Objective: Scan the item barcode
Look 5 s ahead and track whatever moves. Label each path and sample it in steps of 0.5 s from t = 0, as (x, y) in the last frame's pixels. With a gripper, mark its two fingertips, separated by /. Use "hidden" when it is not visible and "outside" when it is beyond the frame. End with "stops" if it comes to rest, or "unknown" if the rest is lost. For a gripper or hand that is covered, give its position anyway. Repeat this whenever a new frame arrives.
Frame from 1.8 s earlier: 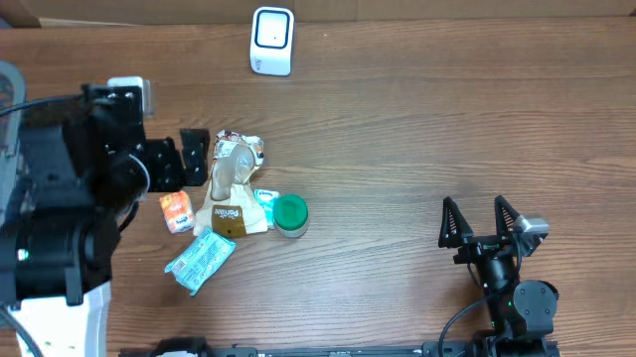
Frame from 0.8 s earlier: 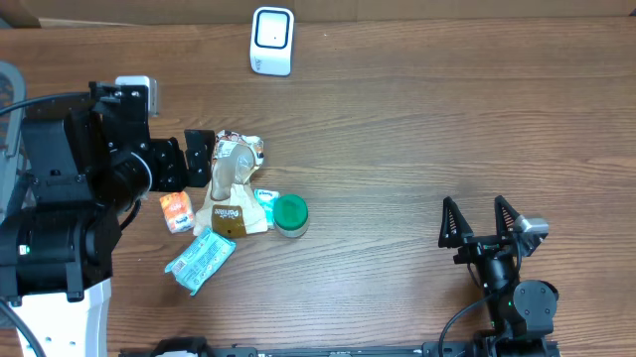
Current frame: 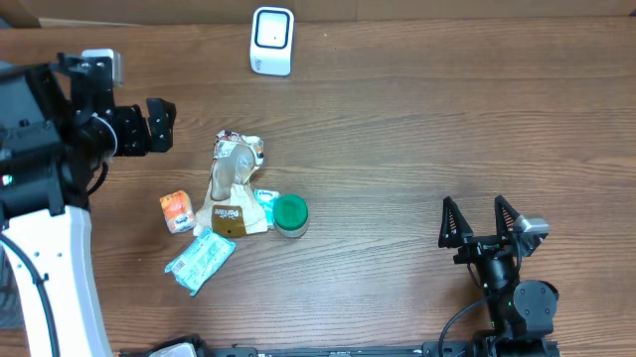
white jar with green lid: (291, 215) (291, 215) (291, 215) (291, 215) (293, 216) (308, 219) (330, 199) (344, 183) stops
robot's left gripper: (116, 111)/(174, 109) (113, 119)/(171, 121) stops
robot's right gripper: (449, 200)/(495, 197) (434, 206)/(479, 195) (419, 142)/(464, 138) (290, 166)/(329, 159) (270, 207)/(312, 191) (289, 217)/(315, 209) (331, 184)/(353, 171) (322, 170)/(360, 146) (332, 166)/(371, 177) (334, 178)/(367, 189) (336, 182)/(363, 186)

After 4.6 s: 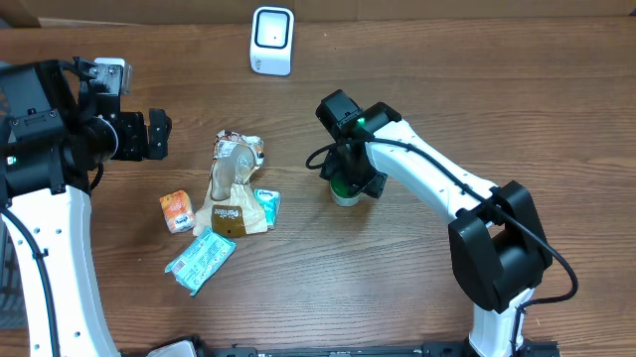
white jar with green lid: (346, 185) (345, 187) (345, 185) (347, 179) (347, 184) (347, 192) (346, 192) (347, 195) (348, 181) (336, 178) (331, 178)
robot's right gripper: (335, 178)/(366, 189) (334, 183)/(362, 185) (335, 186)/(358, 172) (339, 185)/(358, 165) (335, 185)/(363, 166) (332, 196)/(361, 162) (321, 183)/(363, 188) (339, 192)/(363, 191) (344, 182)/(356, 162) (336, 188)/(350, 161) (329, 178)/(365, 158)

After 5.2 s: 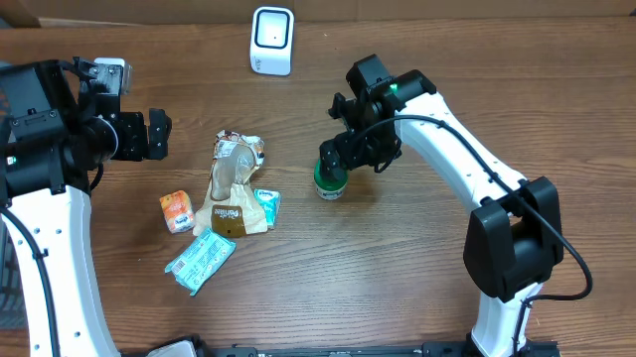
white jar with green lid: (331, 178) (331, 178) (331, 178) (331, 178) (317, 174) (300, 157) (327, 116) (328, 85) (318, 51) hidden (274, 7)
robot's right gripper: (324, 175)/(363, 160) (301, 176)/(342, 156) (312, 174)/(349, 161) (318, 180)/(346, 171) (320, 180)/(344, 174) (282, 158)/(296, 145) (334, 113)/(336, 107) (328, 84)/(343, 92) (310, 22)/(337, 21) outside (271, 20)/outside

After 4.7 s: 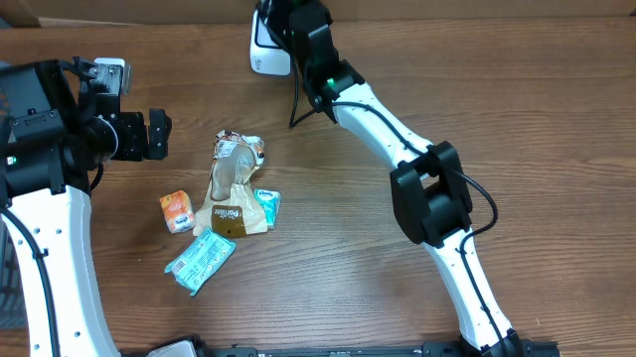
white jar with green lid: hidden (274, 7) (275, 15) (362, 32) (439, 122) (481, 159) (488, 160) stops
beige and brown snack pouch: (234, 184) (234, 184) (234, 184) (234, 184) (234, 184) (234, 184) (234, 184) (234, 184) (239, 179) (253, 165) (266, 152)
robot's right gripper: (278, 9)/outside (271, 20)/outside (270, 36)/(284, 14) (349, 50)/(381, 38) (443, 123)/(471, 126) (479, 145)/(506, 152) (470, 146)/(518, 159) (403, 76)/(442, 90) (239, 171)/(271, 174) (237, 187)/(249, 188) (277, 151)/(277, 151)

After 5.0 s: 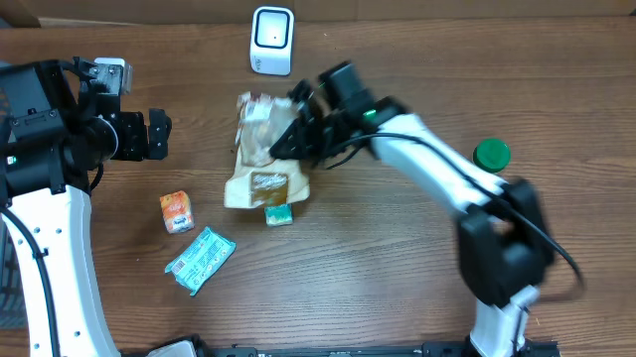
beige and brown snack pouch: (266, 152) (299, 135) (319, 82) (320, 36) (319, 10) (314, 20) (339, 43) (405, 90) (471, 137) stops
robot's right gripper: (277, 151)/(277, 151) (317, 138)/(317, 138) (327, 91)/(327, 91) outside (321, 22)/(321, 22) (318, 25)/(318, 25) (343, 27)/(343, 27) (451, 92)/(451, 93) (463, 111)/(479, 125) (436, 82)/(463, 101) (401, 93)/(429, 109)

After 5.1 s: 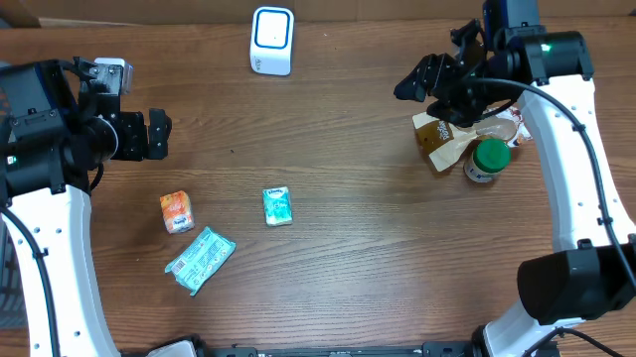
small teal tissue pack: (277, 206) (277, 206) (277, 206) (277, 206) (277, 206) (277, 208) (310, 145) (358, 97) (359, 97) (362, 94) hidden
robot's right gripper: (396, 95)/(424, 110) (364, 105)/(394, 115) (334, 119)/(365, 125) (289, 178)/(315, 176) (284, 201)/(300, 202) (282, 218)/(287, 218) (288, 170)/(288, 170) (371, 112)/(371, 112) (363, 113)/(363, 113) (369, 125)/(370, 125) (323, 35)/(323, 35)

